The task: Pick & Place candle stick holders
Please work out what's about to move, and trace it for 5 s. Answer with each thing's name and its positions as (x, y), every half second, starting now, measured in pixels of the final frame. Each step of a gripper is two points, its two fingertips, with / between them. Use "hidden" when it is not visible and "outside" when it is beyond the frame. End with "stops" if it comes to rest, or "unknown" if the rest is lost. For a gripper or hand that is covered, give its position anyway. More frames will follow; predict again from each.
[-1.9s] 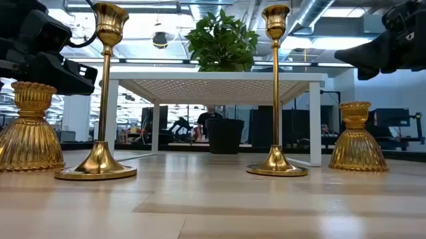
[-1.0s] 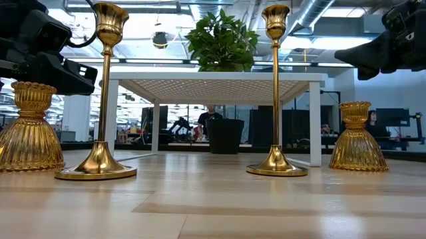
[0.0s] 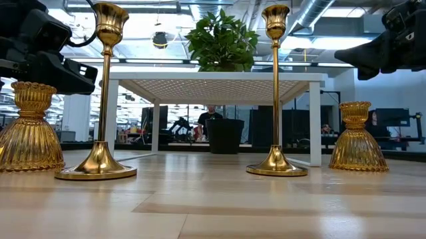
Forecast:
robot's left gripper: (91, 89)/(90, 89) (97, 83)/(96, 83) (100, 76)/(99, 76) (109, 45)/(108, 45) (110, 42)/(110, 41) (105, 37)/(104, 36) (105, 46)/(105, 46) (105, 63)/(105, 62) stops
robot's right gripper: (335, 56)/(335, 56) (335, 56)/(335, 56) (335, 56)/(335, 56) (330, 57)/(330, 57) (330, 56)/(330, 56) (372, 40)/(372, 40) outside outside outside outside outside

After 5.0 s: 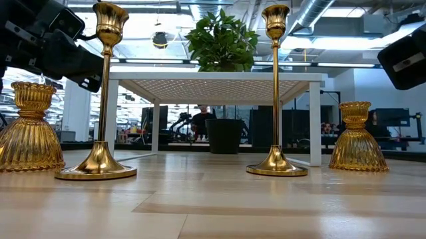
tall brass candlestick: hidden hidden hidden hidden hidden (274, 28) (265, 32) (252, 39) (254, 40) stops
robot's right gripper: outside outside outside outside outside outside (254, 27)/(254, 27) (246, 33)/(246, 33) (247, 36)/(247, 36) (250, 33)/(247, 40) (277, 14)/(271, 27)

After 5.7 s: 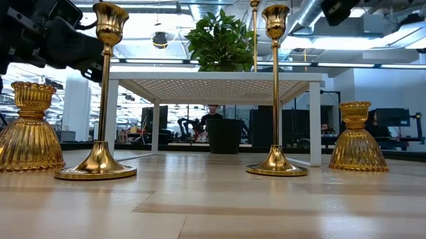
robot's left gripper: (110, 43)/(109, 42) (110, 42)/(109, 42) (110, 41)/(109, 40) (102, 32)/(102, 32) (100, 29)/(99, 28) stops
robot's right gripper: outside (333, 9)/(332, 9) (326, 13)/(326, 13) (317, 37)/(317, 37) (319, 53)/(319, 53) (300, 75)/(300, 75) (295, 92)/(295, 92) (289, 104)/(289, 104) (279, 101)/(281, 111) (268, 99)/(273, 112) (289, 66)/(292, 75)

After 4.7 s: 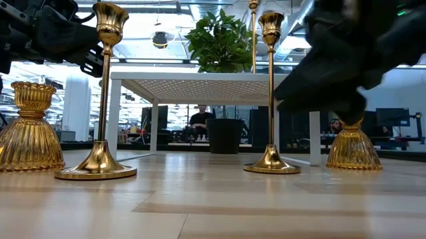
tall brass candlestick: (272, 94) (272, 94) (272, 94) (272, 94) (272, 94) (272, 94) (271, 94) (266, 92) (260, 81) (252, 78) (243, 83)
robot's left gripper: (100, 30)/(99, 29) (100, 30)/(99, 29) (96, 29)/(95, 28) (95, 31)/(94, 31) (95, 31)/(94, 31) (95, 31)/(94, 31) (95, 31)/(94, 31) (95, 33)/(94, 32) (92, 31)/(92, 30) outside (110, 14)/(109, 13)
robot's right gripper: (277, 97)/(280, 109) (294, 54)/(298, 62) (303, 66)/(307, 72) (287, 95)/(287, 95) (265, 100)/(265, 100) (271, 103)/(277, 106) (259, 125)/(278, 129) (257, 123)/(266, 125) (273, 103)/(273, 103) (267, 35)/(267, 36) (317, 60)/(317, 60)

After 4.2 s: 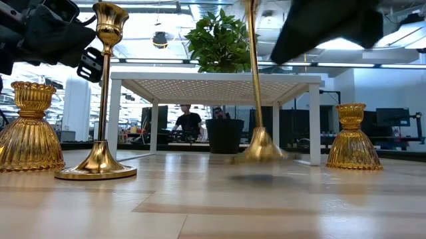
tall brass candlestick: (257, 74) (248, 80) (240, 85) (239, 86) (240, 86) (240, 86) (243, 79) (253, 49) (251, 26) (245, 14) (231, 18)
robot's left gripper: (90, 28)/(90, 27) (109, 4)/(109, 3) (110, 14)/(109, 13) (110, 14)/(109, 13) (110, 14)/(109, 13) (110, 14)/(109, 13) (110, 14)/(109, 13) (112, 5)/(111, 5) outside outside outside
robot's right gripper: (273, 60)/(273, 60) (283, 47)/(283, 47) (338, 75)/(338, 75) (279, 69)/(279, 70) (244, 73)/(254, 81) (225, 73)/(240, 83) (234, 79)/(235, 79) (251, 20)/(252, 20) outside (237, 4)/(237, 4) (225, 13)/(225, 13)

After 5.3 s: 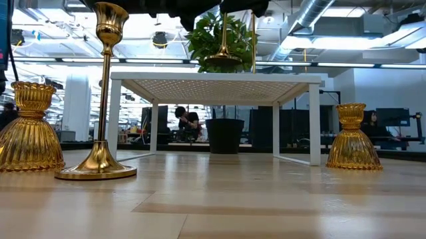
tall brass candlestick: (224, 20) (224, 20) (224, 21) (224, 23) (223, 26) (221, 32) (216, 41) (213, 48) (216, 50) stops
robot's left gripper: outside outside outside outside outside (228, 14)/(228, 13) (223, 31)/(223, 30) (220, 32)/(220, 31) (225, 40)/(225, 39) (226, 41)/(226, 38) (225, 43)/(227, 38)
robot's right gripper: (222, 10)/(222, 10) (222, 9)/(222, 9) (222, 9)/(222, 9) (222, 8)/(222, 9) outside outside outside outside stops

